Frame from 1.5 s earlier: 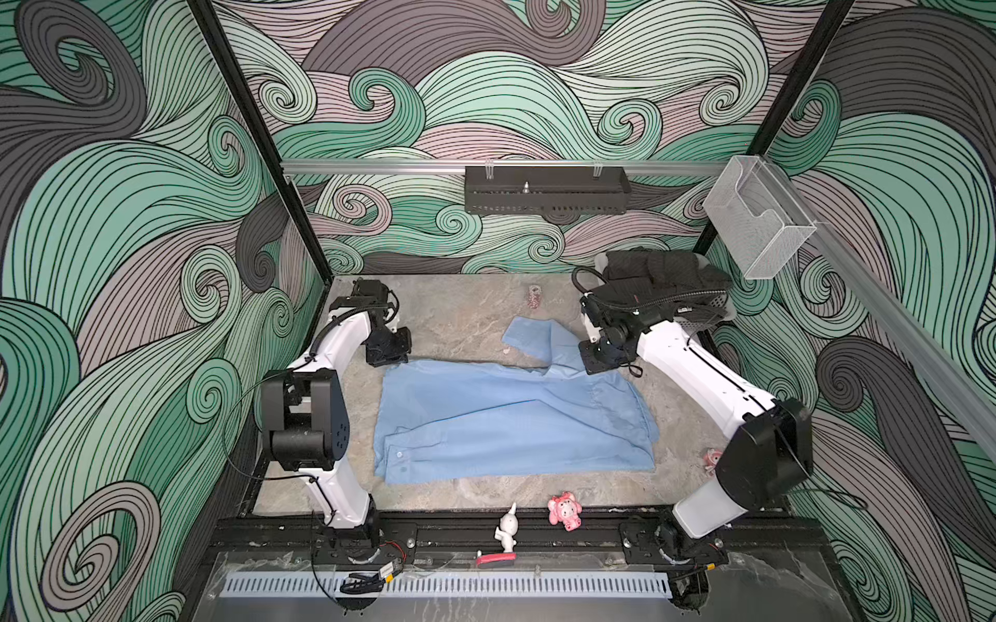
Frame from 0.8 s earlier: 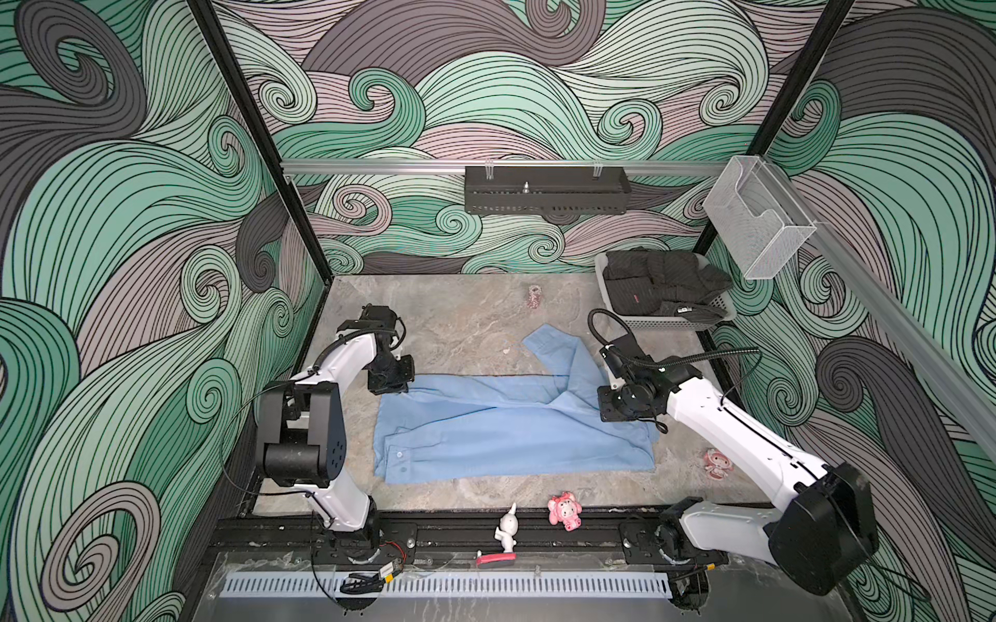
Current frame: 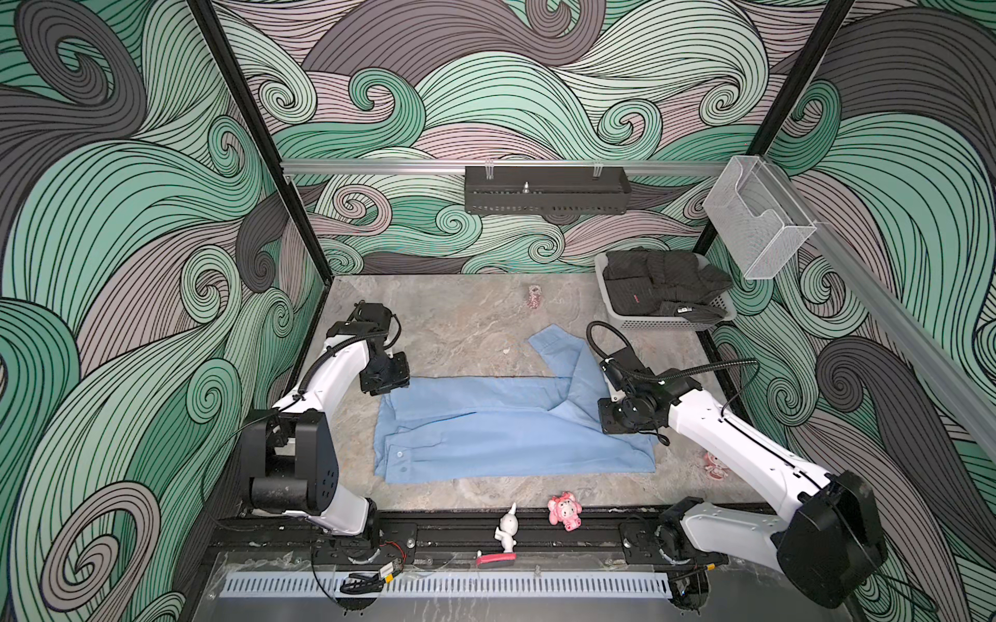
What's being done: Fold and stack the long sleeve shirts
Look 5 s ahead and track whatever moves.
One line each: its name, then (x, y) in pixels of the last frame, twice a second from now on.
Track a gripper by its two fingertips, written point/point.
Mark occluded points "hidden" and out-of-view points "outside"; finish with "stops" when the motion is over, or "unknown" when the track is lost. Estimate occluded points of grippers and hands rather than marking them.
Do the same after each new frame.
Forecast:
robot's left gripper: (392, 390)/(409, 385) (416, 415)/(430, 407) (411, 410)/(425, 401) (409, 408)/(422, 400) (409, 403)/(421, 395) (401, 402)/(412, 394) (412, 368)/(428, 359) (409, 370)/(426, 361) (408, 367)/(425, 358) (399, 350)/(415, 340) (394, 350)/(410, 338)
robot's right gripper: (609, 423)/(611, 423) (598, 437)/(614, 437) (615, 399)/(630, 405) (613, 383)/(630, 390) (614, 385)/(628, 389) (626, 385)/(631, 387) (610, 339)/(628, 345) (577, 350)/(593, 353) (593, 331)/(593, 331) (529, 405)/(531, 404) (503, 442)/(525, 432)

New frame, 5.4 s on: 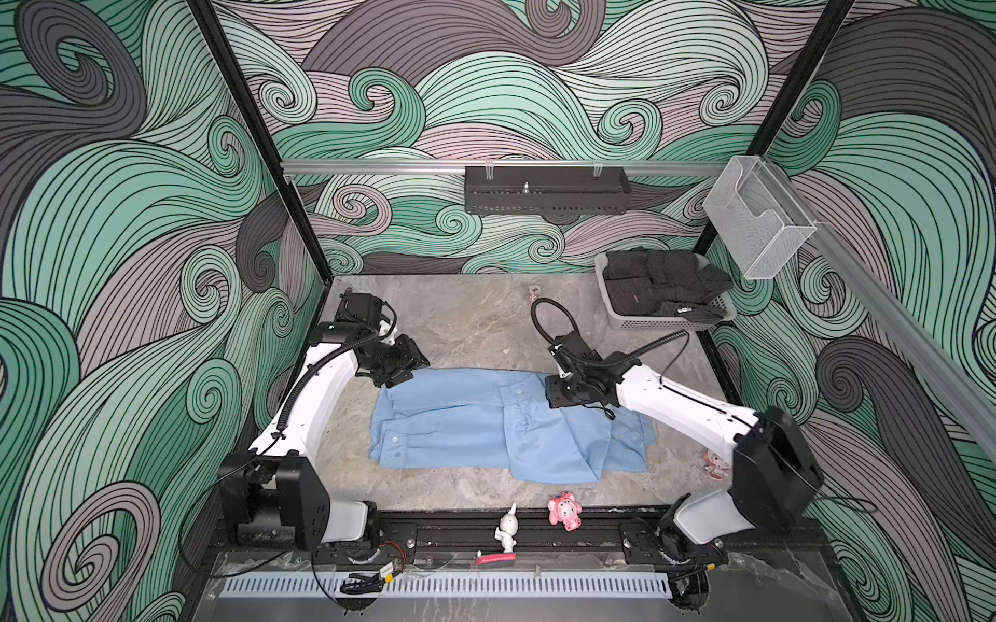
robot's left gripper: (413, 374)/(429, 363) (433, 373)/(447, 363) (466, 380)/(481, 385) (484, 379)/(497, 405) (510, 401)/(513, 423) (501, 410)/(501, 410) (473, 445)/(473, 445) (463, 432)/(463, 433) (482, 350)/(482, 350) (497, 324)/(498, 324) (472, 415)/(472, 415)
robot's right gripper: (546, 396)/(566, 393) (530, 398)/(533, 397) (531, 401)/(531, 401) (532, 427)/(532, 427) (531, 427)/(531, 426) (555, 379)/(568, 364) (590, 369)/(606, 370) (608, 372)/(628, 379) (607, 368)/(629, 376) (621, 362)/(640, 371) (598, 357)/(607, 361)

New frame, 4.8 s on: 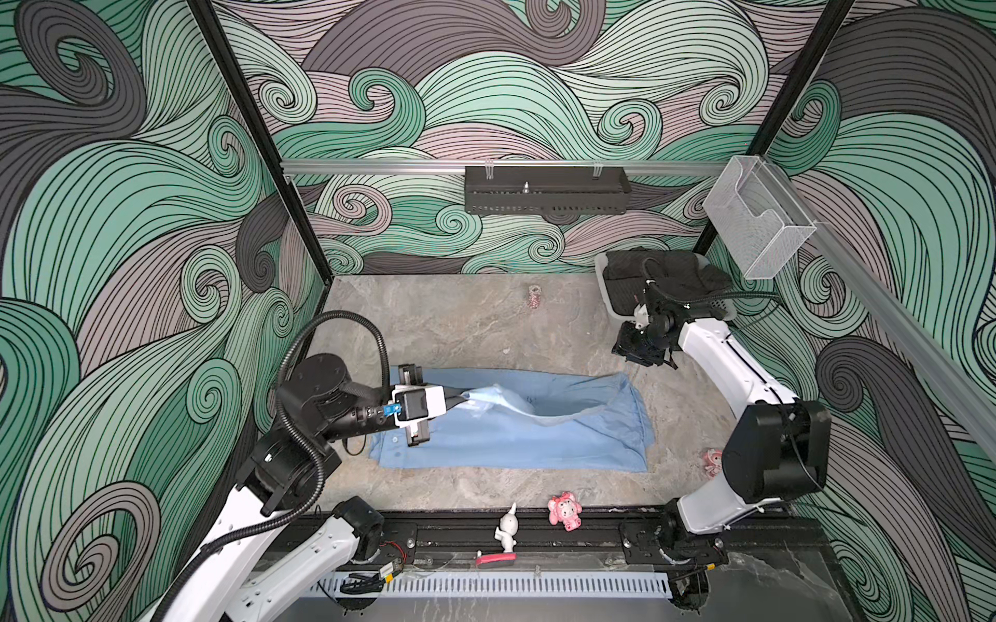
robot's left gripper: (479, 389)/(479, 390) (472, 429)/(472, 429) (470, 416)/(470, 417) (469, 396)/(469, 397) (434, 364)/(434, 365) (405, 356)/(405, 356) (402, 364)/(403, 364) (401, 370)/(402, 370) (395, 383)/(395, 383) (378, 379)/(400, 365) (414, 390)/(435, 381)
robot's right gripper: (612, 351)/(625, 357) (599, 386)/(604, 388) (605, 390)/(614, 393) (611, 396)/(616, 398) (616, 398)/(621, 400) (617, 398)/(622, 400) (617, 393)/(623, 396) (615, 376)/(621, 378) (612, 390)/(616, 392) (611, 382)/(624, 387) (607, 414)/(621, 421)

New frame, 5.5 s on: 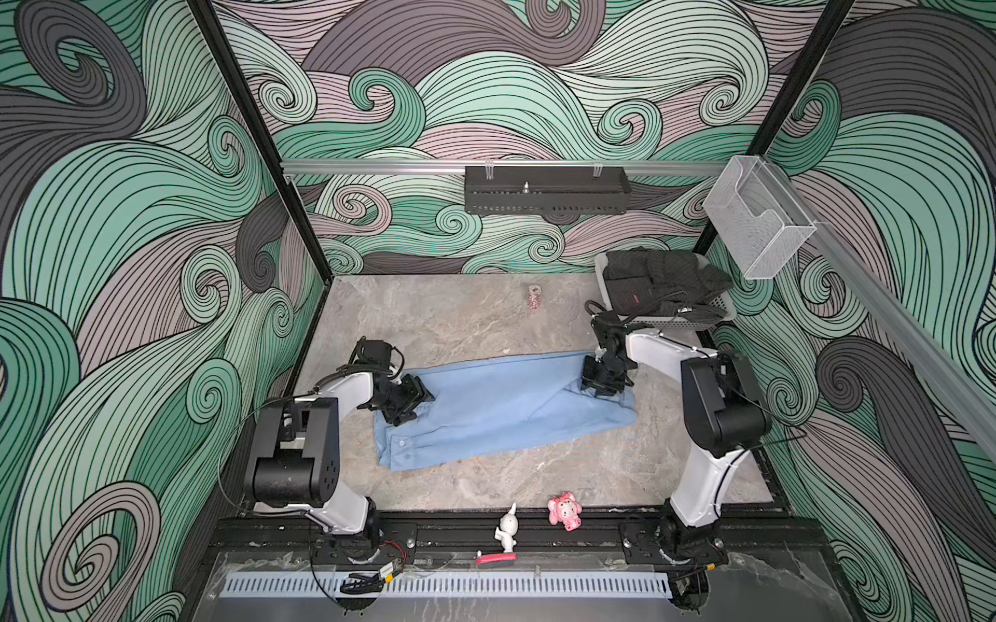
light blue long sleeve shirt: (498, 406) (478, 395) (473, 396) (469, 395) (481, 397) (512, 399) (548, 393) stops
robot's left gripper: (415, 417)/(432, 400) (416, 431)/(431, 412) (405, 379)/(424, 362) (398, 399)/(423, 388) (421, 431)/(443, 420) (461, 454)/(482, 443) (507, 447)/(529, 437) (483, 413)/(508, 406) (466, 462)/(490, 452) (482, 469)/(502, 457) (492, 475)/(508, 465)
robot's right gripper: (581, 389)/(594, 393) (542, 337)/(552, 338) (560, 337)/(583, 338) (547, 358)/(567, 366) (544, 330)/(561, 334) (547, 325)/(564, 327) (568, 315)/(588, 318) (594, 327)/(622, 336) (591, 434)/(617, 449) (576, 462)/(600, 479) (557, 460)/(579, 476)

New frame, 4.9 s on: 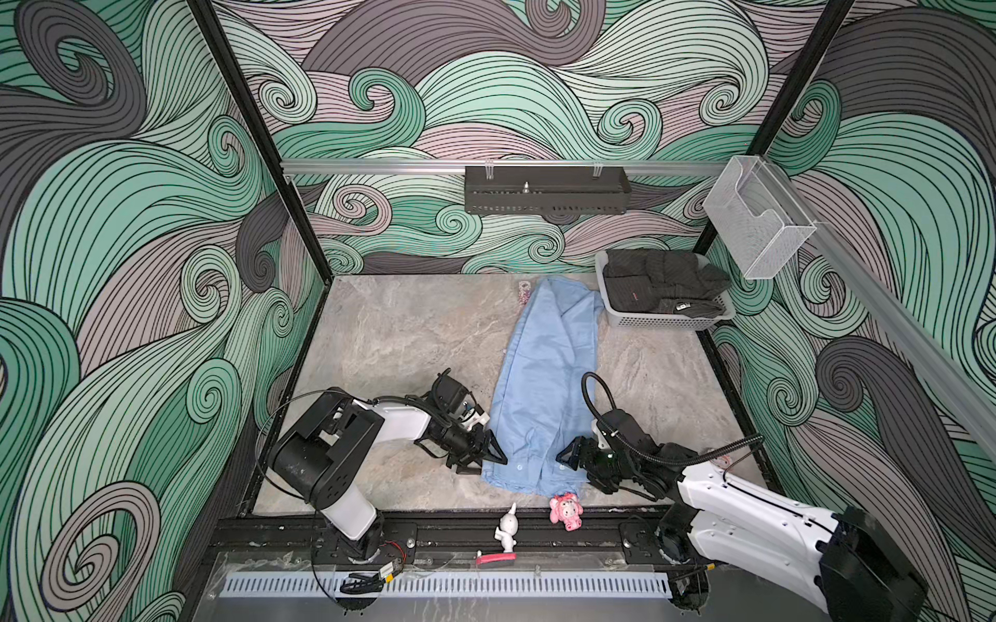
light blue long sleeve shirt: (546, 392) (548, 392) (549, 392) (551, 392) (553, 398) (556, 388) (556, 371) (557, 362) (558, 355) (559, 348) (559, 346)
robot's left gripper: (490, 473)/(506, 463) (494, 475)/(507, 467) (498, 473)/(503, 470) (510, 467)/(510, 467) (511, 476)/(511, 476) (528, 427)/(528, 427) (538, 382)/(538, 382) (541, 364)/(541, 363) (545, 349)/(545, 349) (545, 344)/(545, 343) (530, 337)/(540, 323)
robot's right gripper: (557, 460)/(578, 476) (574, 468)/(596, 486) (567, 472)/(573, 478) (577, 471)/(577, 471) (585, 485)/(585, 485) (580, 448)/(581, 448) (584, 403)/(584, 403) (585, 386)/(585, 386) (587, 369)/(587, 369) (584, 361)/(584, 361) (584, 343)/(590, 355)

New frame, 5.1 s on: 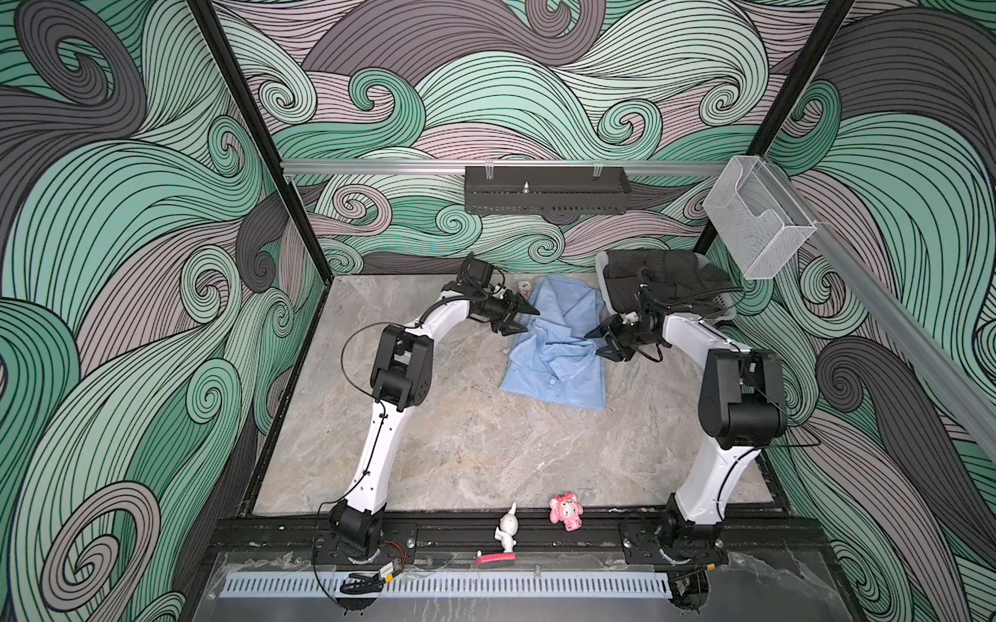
robot's left gripper: (529, 329)/(540, 313) (508, 334)/(522, 319) (489, 367)/(497, 362) (497, 353)/(504, 348) (508, 352)/(516, 347) (536, 352)/(546, 346) (549, 345)/(562, 337) (551, 344)/(556, 341) (533, 342)/(551, 328) (522, 378)/(533, 370) (521, 383)/(530, 378)
robot's right gripper: (586, 336)/(595, 351) (596, 339)/(609, 351) (586, 385)/(591, 388) (570, 337)/(575, 340) (574, 338)/(582, 343) (593, 342)/(602, 348) (598, 343)/(609, 350) (599, 347)/(610, 353) (564, 347)/(578, 356) (560, 344)/(562, 345) (566, 322)/(566, 322)

